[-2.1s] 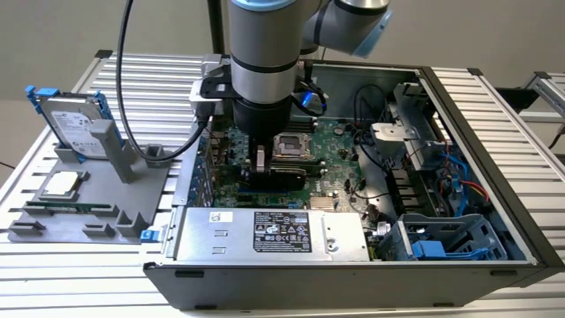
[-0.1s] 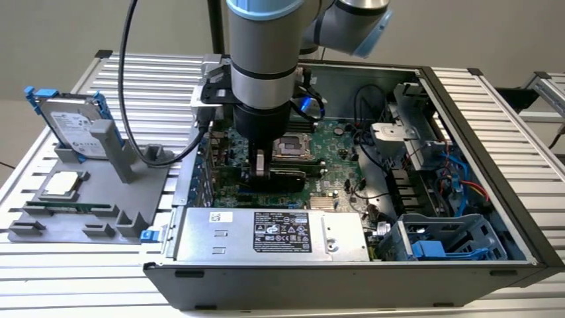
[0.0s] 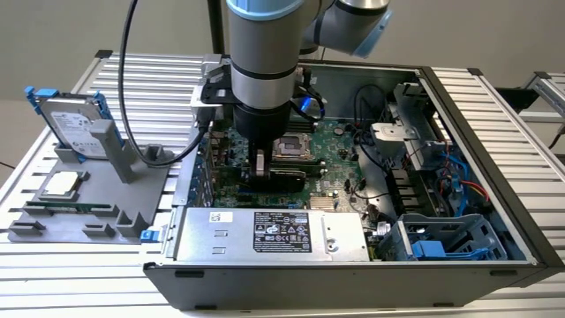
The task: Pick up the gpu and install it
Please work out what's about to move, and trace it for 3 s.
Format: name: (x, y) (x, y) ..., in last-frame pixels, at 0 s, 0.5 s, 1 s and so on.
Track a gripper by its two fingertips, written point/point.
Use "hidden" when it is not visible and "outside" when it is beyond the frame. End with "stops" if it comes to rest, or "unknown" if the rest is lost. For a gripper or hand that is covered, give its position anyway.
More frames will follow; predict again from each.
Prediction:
gripper: (259, 180)/(259, 180) (259, 178)/(259, 181) (259, 156)/(259, 197) (259, 147)/(259, 189) (260, 139)/(259, 180) (259, 164)/(259, 164) (259, 164)/(259, 164)

